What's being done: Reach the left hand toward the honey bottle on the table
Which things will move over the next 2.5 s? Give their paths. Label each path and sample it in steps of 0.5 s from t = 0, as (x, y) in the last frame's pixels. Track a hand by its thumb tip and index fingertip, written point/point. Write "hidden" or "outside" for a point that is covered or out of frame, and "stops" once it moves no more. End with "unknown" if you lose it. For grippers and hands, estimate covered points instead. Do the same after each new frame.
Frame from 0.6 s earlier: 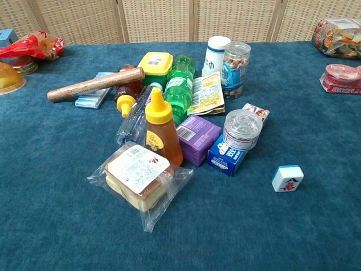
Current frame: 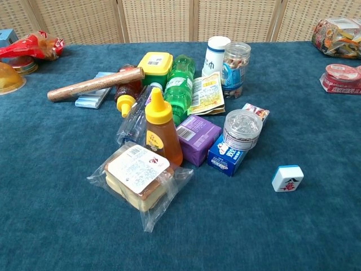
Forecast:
amber honey bottle with yellow cap: (163, 132) (163, 132) (163, 132) (163, 132) (165, 129) (159, 109)
left robot hand: outside (0, 123)/(18, 42) (77, 135)/(106, 62) (136, 142)/(160, 71) (166, 142)/(179, 88) (172, 115)/(168, 84)

